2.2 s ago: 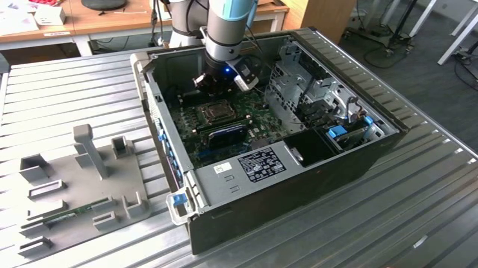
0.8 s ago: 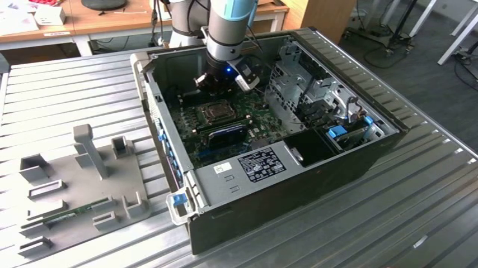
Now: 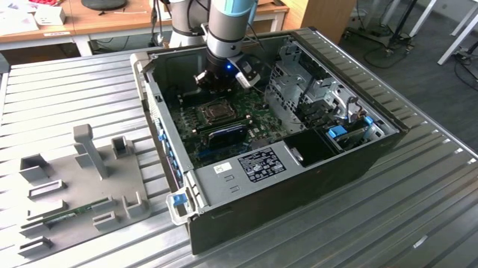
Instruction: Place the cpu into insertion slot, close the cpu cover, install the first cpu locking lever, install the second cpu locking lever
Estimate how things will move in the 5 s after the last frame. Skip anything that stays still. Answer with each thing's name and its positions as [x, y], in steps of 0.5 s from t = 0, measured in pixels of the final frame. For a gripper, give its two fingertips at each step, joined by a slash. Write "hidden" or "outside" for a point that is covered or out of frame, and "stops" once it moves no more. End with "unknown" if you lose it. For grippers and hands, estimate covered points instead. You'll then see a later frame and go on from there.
gripper: [217, 96]/[217, 96] [217, 95]/[217, 95] [216, 93]/[216, 93] [216, 92]/[215, 92] [216, 89]/[216, 89] [216, 87]/[216, 87] [215, 87]/[215, 87] [212, 88]/[212, 88] stops

